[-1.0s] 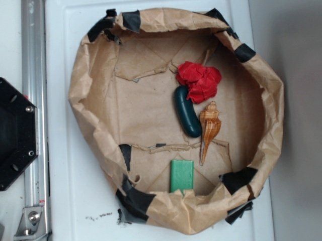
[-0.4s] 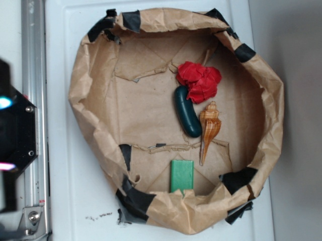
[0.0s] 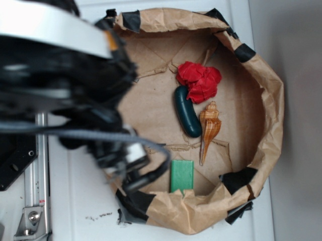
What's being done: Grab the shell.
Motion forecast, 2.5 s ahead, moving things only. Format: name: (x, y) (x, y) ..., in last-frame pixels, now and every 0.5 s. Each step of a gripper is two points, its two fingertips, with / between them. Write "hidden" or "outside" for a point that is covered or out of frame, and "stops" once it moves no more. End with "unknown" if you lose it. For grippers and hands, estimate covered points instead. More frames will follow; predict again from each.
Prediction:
orange spiral shell: (210, 129) (210, 129) hidden hidden (176, 121) (170, 104)
dark green toy cucumber: (187, 112) (187, 112) hidden hidden (116, 118) (123, 115)
robot gripper: (96, 128)/(83, 75) (180, 134)/(168, 88) (206, 138)/(197, 98) (218, 137)/(212, 103) (203, 129)/(200, 106) (191, 112)/(191, 92)

